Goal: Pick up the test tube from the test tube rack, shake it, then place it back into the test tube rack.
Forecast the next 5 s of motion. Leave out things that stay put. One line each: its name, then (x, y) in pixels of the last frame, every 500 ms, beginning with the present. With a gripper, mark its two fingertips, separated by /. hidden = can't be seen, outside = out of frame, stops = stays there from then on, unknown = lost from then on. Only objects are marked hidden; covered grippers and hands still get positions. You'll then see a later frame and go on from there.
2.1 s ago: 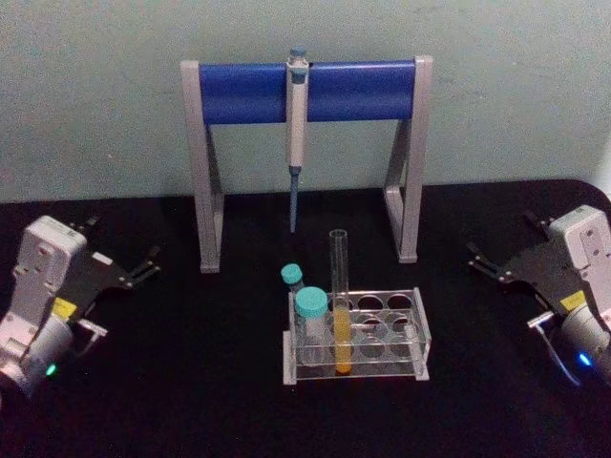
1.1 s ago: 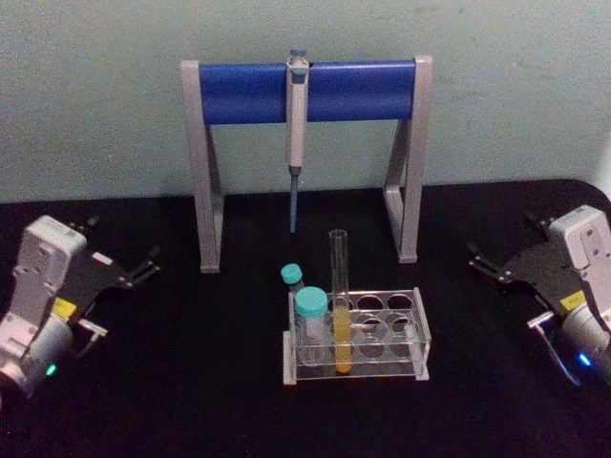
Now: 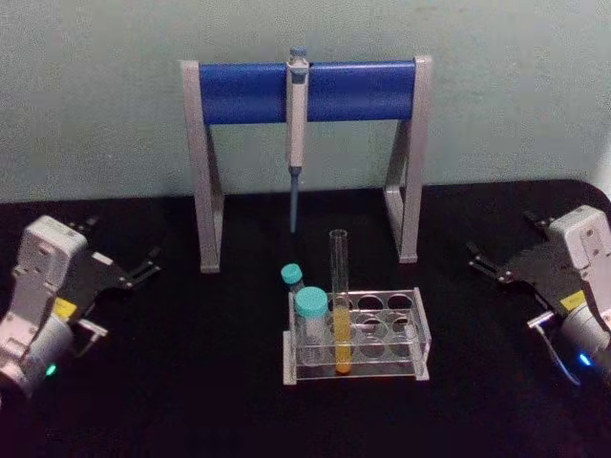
robot's right gripper: (474, 245)/(529, 214) (475, 249)/(529, 219) (463, 283)/(516, 251) (406, 315)/(451, 277) (358, 310)/(398, 272) (328, 292)/(368, 256) (318, 284)/(357, 248) (317, 283)/(356, 247) (320, 279)/(353, 249) (330, 271)/(344, 257) (333, 269)/(343, 260)

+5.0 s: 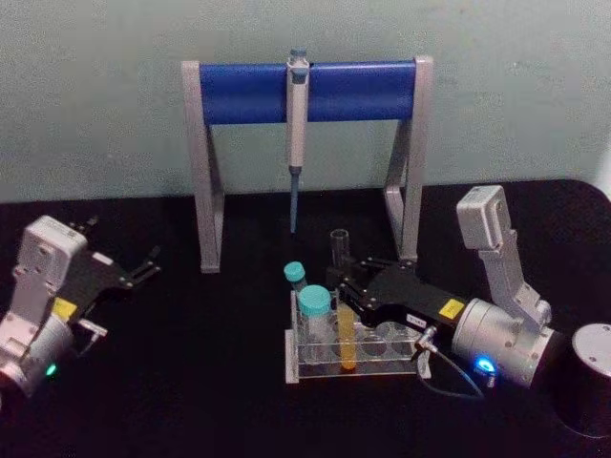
glass test tube with orange liquid: (344, 300) (345, 293) (350, 286) (356, 259) (366, 216) (373, 212) (368, 227) (363, 242) (371, 211) (387, 205) (394, 214)
robot's right gripper: (333, 269)/(343, 260) (336, 264)/(345, 254) (345, 262)/(354, 252) (352, 230)/(363, 220) (362, 186)/(373, 177) (378, 181)/(390, 172) (401, 212)/(413, 202) (360, 210)/(371, 201) (370, 180)/(382, 172) (378, 177)/(390, 168) (409, 186)/(421, 177)

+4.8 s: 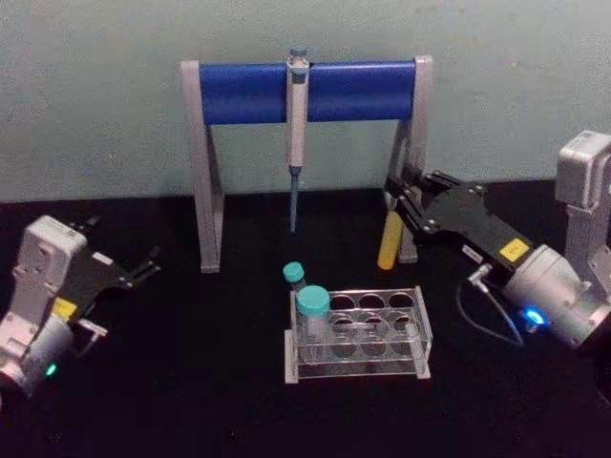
glass test tube with orange liquid: (400, 204) (385, 228) (370, 234) (378, 210) (393, 206) (413, 226) (386, 260) (367, 229) (373, 223) (379, 218) (381, 218)
robot's right gripper: (396, 176)/(408, 168) (404, 210)/(416, 201) (367, 203)/(378, 195) (376, 179)/(388, 171) (388, 176)/(400, 168) (419, 194)/(432, 186) (376, 239)/(387, 228) (368, 191)/(379, 183) (380, 181)/(391, 173) stops

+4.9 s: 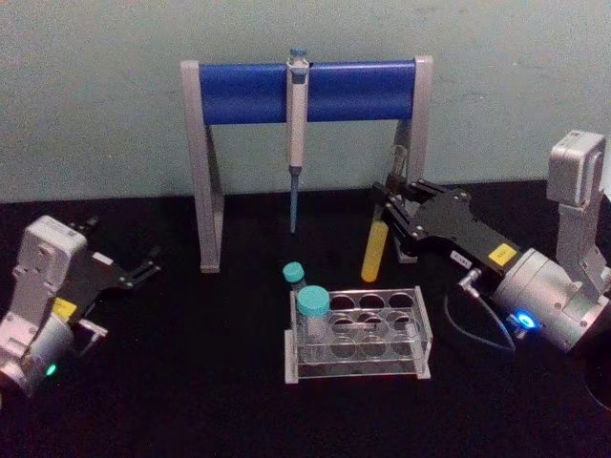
glass test tube with orange liquid: (384, 214) (371, 236) (359, 259) (355, 265) (352, 271) (350, 281) (349, 292) (348, 300) (348, 305) (348, 305) (341, 301)
robot's right gripper: (380, 184)/(392, 176) (374, 197)/(385, 188) (354, 231)/(363, 219) (350, 241)/(359, 230) (346, 244)/(355, 233) (343, 253)/(352, 242) (342, 267)/(351, 256) (341, 276)/(350, 266) (341, 279)/(351, 269) (342, 280)/(351, 270) (332, 287)/(356, 262)

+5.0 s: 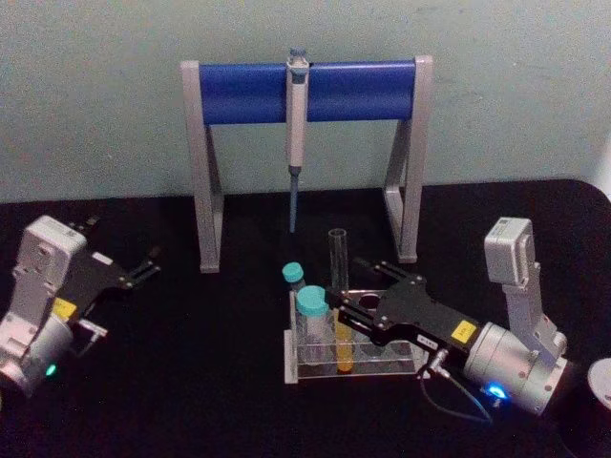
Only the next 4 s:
robot's right gripper: (332, 287)/(356, 262) (326, 295)/(365, 255) (335, 271)/(377, 228) (416, 206)/(473, 175) (448, 257)/(506, 240) (440, 293)/(495, 279) stops

